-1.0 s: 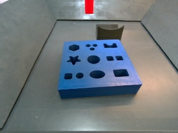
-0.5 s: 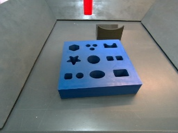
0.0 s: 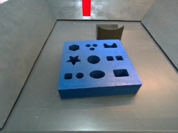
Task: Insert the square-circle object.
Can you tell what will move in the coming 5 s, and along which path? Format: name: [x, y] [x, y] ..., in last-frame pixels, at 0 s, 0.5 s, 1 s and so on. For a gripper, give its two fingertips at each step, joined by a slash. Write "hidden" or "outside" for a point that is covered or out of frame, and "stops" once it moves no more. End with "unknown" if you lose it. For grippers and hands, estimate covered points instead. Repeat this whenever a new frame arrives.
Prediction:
red square-circle peg: [86, 2] [85, 2] [83, 3] [82, 4] [82, 9] [81, 16] [80, 25] [79, 39] [76, 53] [71, 58] [67, 65]
blue shape-hole board: [97, 67] [97, 67] [97, 67] [97, 67] [97, 67] [97, 67] [97, 67] [97, 67] [97, 67] [95, 67] [93, 67]
gripper: outside outside outside outside outside [87, 8]/[74, 5] [84, 24]/[75, 19] [80, 38]/[75, 31] [75, 52]/[75, 44] [72, 63]/[74, 54] [62, 69]/[64, 59]

